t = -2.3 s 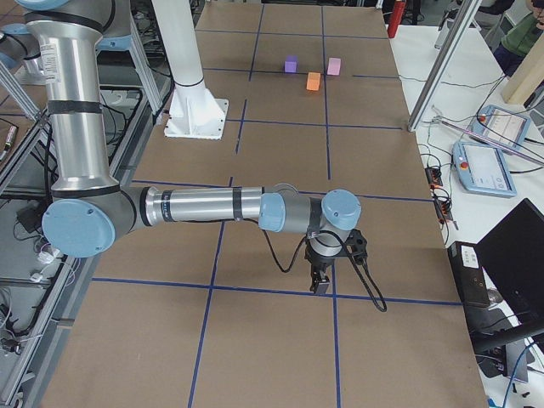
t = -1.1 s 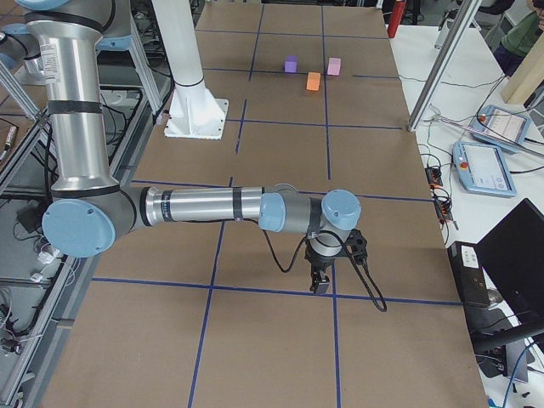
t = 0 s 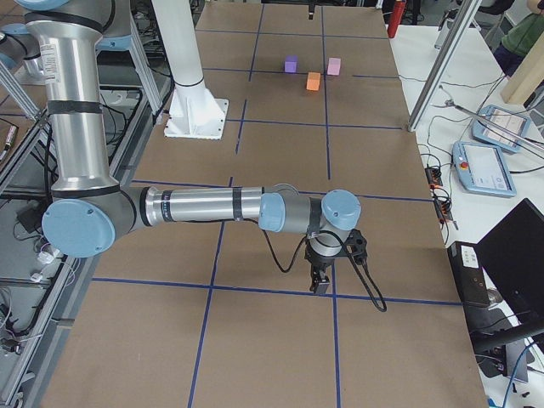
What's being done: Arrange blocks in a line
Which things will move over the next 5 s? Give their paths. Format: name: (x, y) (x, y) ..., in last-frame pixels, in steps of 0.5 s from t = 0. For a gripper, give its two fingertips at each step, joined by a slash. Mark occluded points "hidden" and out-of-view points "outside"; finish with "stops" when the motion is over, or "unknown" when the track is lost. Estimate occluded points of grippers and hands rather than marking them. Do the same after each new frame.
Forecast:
orange foam cube: (314, 82) (314, 82) (314, 82) (314, 82) (314, 82) (314, 82) (314, 82) (314, 79) (314, 69) (314, 59) (314, 56)
robot's left gripper: (308, 17)/(306, 23) (312, 36)/(311, 42) (315, 51)/(314, 59) (312, 65)/(311, 74) (312, 71)/(312, 80) (310, 76)/(309, 84) (308, 78)/(307, 87) (307, 81)/(307, 89) (311, 76)/(311, 82) (311, 58)/(311, 63) (303, 55)/(303, 61)

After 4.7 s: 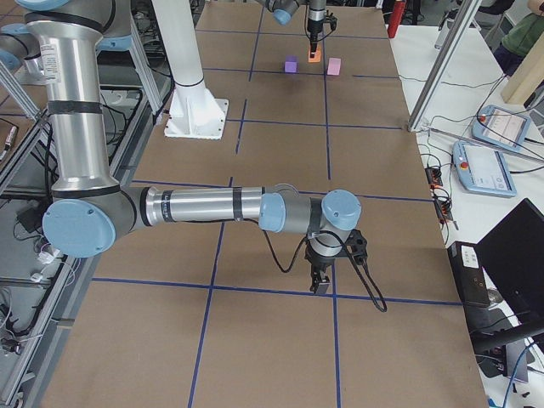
orange foam cube: (314, 54) (313, 58) (312, 61) stops
robot's left gripper: (307, 56)/(307, 61) (303, 56)/(303, 62) (304, 60)/(304, 65) (304, 65)/(303, 70) (303, 66)/(303, 71) (303, 66)/(303, 72) (303, 66)/(303, 73) (303, 64)/(303, 73) (305, 61)/(305, 69) (309, 54)/(309, 62) (313, 37)/(314, 45)

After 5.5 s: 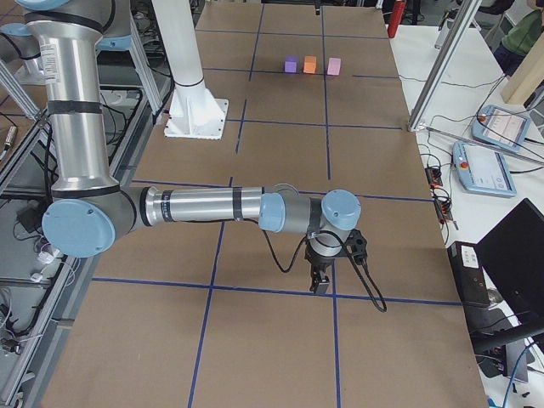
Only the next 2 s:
robot's left gripper: (313, 10)/(313, 18) outside/(301, 0) outside outside outside

